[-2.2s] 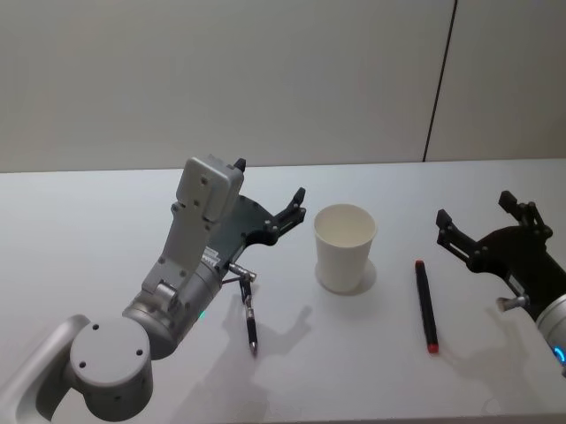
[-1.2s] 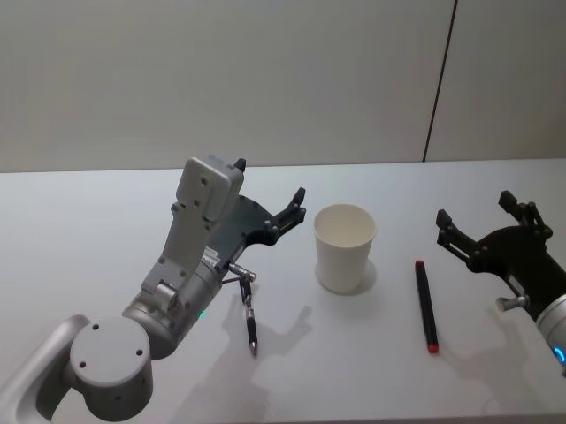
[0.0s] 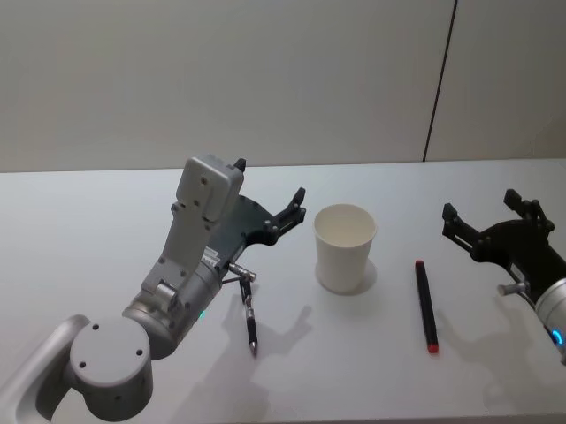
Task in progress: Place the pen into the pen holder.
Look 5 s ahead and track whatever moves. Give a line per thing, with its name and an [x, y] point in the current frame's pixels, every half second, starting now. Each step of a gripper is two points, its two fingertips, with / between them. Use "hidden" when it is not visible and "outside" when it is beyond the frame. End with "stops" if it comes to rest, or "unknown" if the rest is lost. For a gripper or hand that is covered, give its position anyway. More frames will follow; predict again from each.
black marker with red ends: [426, 307] [426, 307] [426, 307] [426, 307] [426, 307] [426, 307] [426, 307] [425, 303] [424, 298] [425, 276] [424, 240]
robot's right gripper: [446, 209]/[505, 195] [439, 224]/[496, 217] [428, 249]/[485, 245] [420, 266]/[477, 262] [417, 272]/[472, 269] [410, 275]/[464, 272] [406, 279]/[446, 276] [412, 281]/[426, 280] [411, 279]/[421, 278] [413, 251]/[423, 250] [412, 212]/[423, 211]

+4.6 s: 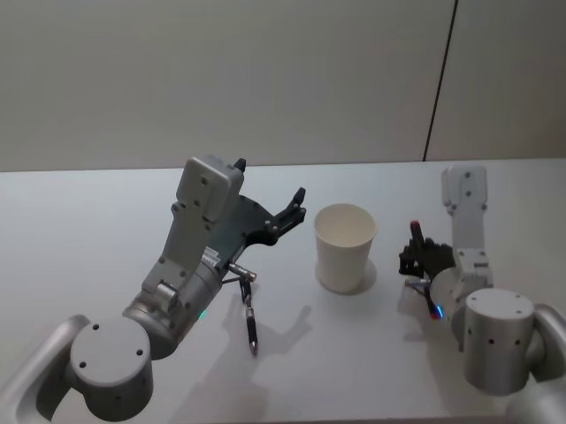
black marker with red ends: [425, 269] [424, 232] [412, 194] [389, 168] [368, 165] [350, 172] [339, 179] [335, 195] [334, 219] [333, 233] [333, 233]
robot's right gripper: [414, 243]/[424, 243] [411, 204]/[421, 203] [399, 165]/[409, 162] [372, 136]/[383, 131] [349, 134]/[359, 128] [331, 146]/[341, 141] [321, 156]/[329, 151] [312, 161]/[330, 150] [301, 166]/[340, 143] [316, 153]/[365, 129] [356, 139]/[410, 123]

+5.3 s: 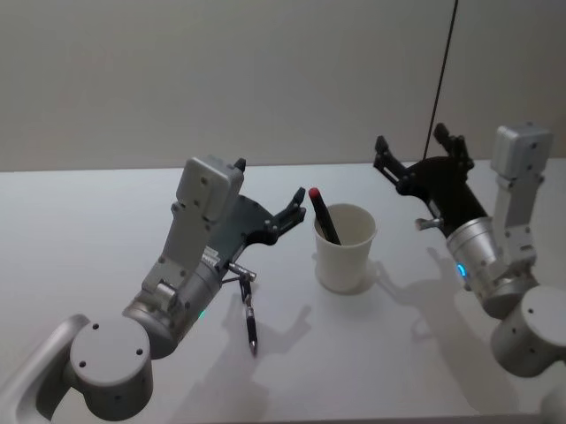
robot's left gripper: [240, 164]/[297, 193] [240, 164]/[297, 193] [240, 164]/[297, 193] [240, 166]/[296, 194] [235, 183]/[290, 205] [226, 214]/[281, 229] [221, 253]/[274, 263] [219, 280]/[270, 289] [217, 294]/[268, 306] [217, 302]/[267, 317] [221, 310]/[265, 325]
robot's right gripper: [382, 142]/[439, 129] [419, 162]/[479, 153] [452, 175]/[512, 169] [463, 179]/[524, 175] [466, 181]/[527, 177] stops

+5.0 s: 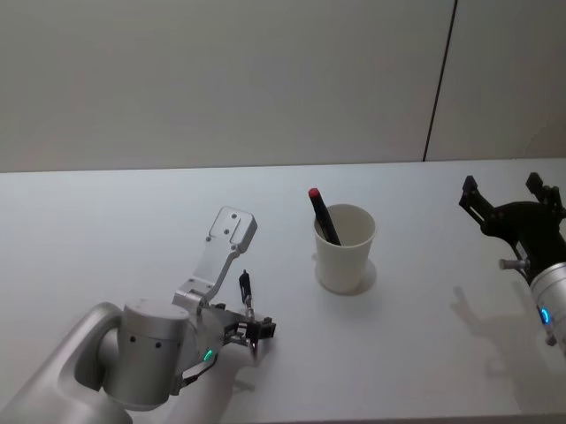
black and silver ballpoint pen: [249, 313] [248, 313] [247, 314] [247, 314] [244, 314] [244, 311] [241, 302] [233, 274] [225, 234] [234, 193] [264, 156]
robot's left gripper: [221, 310]/[265, 325] [227, 315]/[257, 326] [227, 318]/[252, 328] [228, 321]/[249, 329] [229, 322]/[245, 329] [230, 322]/[237, 326] [228, 316]/[235, 319] [219, 284]/[226, 287] [212, 243]/[220, 247] [220, 202]/[229, 205] [251, 166]/[260, 171]

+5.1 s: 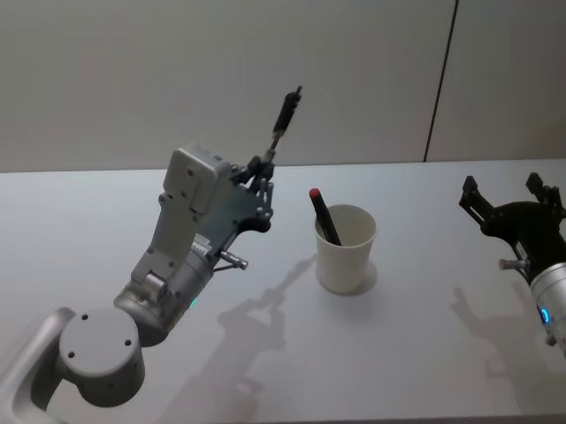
black and silver ballpoint pen: [272, 149] [317, 135] [364, 135] [393, 137] [403, 137] stops
robot's left gripper: [259, 162]/[267, 167] [303, 149]/[311, 155] [348, 149]/[355, 157] [371, 152]/[378, 161] [377, 153]/[384, 162] stops
robot's right gripper: [467, 181]/[528, 177] [467, 181]/[528, 177] [467, 181]/[528, 177] [466, 180]/[527, 176] [470, 177]/[532, 169] [472, 170]/[533, 158] [461, 160]/[517, 141] [448, 134]/[501, 111] [427, 113]/[481, 96] [406, 104]/[451, 96] [399, 98]/[418, 96]

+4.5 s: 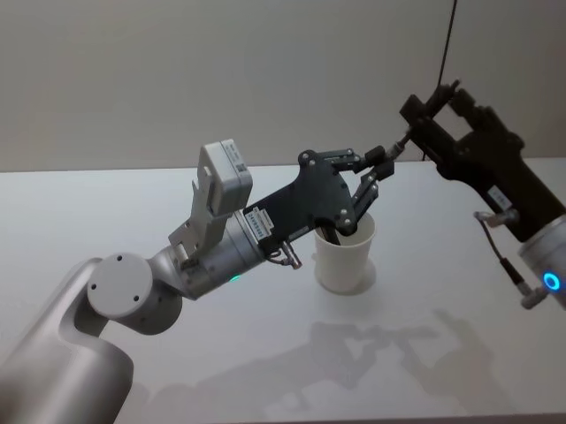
black and silver ballpoint pen: [407, 137] [404, 136] [401, 134] [405, 132] [419, 129] [433, 125] [465, 124] [501, 124] [490, 143] [460, 168] [433, 182]
robot's left gripper: [380, 154]/[386, 163] [380, 154]/[386, 163] [380, 153]/[386, 162] [376, 142]/[397, 171] [367, 130]/[406, 185] stops
robot's right gripper: [406, 104]/[451, 96] [399, 98]/[418, 96] [399, 96]/[407, 95] [398, 93]/[406, 92] [405, 88]/[413, 87] [431, 83]/[440, 82] [472, 79]/[481, 78] [500, 86]/[509, 85] [483, 111]/[492, 108] [450, 141]/[458, 137] [424, 155]/[431, 151]

